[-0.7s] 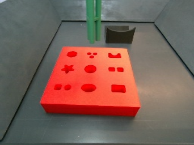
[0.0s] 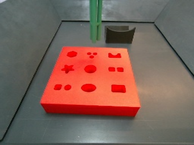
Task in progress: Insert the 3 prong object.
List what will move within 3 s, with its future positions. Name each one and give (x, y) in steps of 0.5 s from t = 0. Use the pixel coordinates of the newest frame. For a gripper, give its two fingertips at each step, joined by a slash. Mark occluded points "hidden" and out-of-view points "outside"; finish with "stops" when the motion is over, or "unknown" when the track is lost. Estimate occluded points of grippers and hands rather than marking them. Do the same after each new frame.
green three-prong peg: (96, 18) (96, 23) (95, 25) (93, 27) (92, 29) (92, 33) (92, 39)
robot gripper: outside (88, 13)/(107, 11) (87, 16)/(105, 15) (85, 19)/(104, 18) (84, 23)/(102, 21) (84, 28)/(102, 27) (85, 37)/(101, 36)

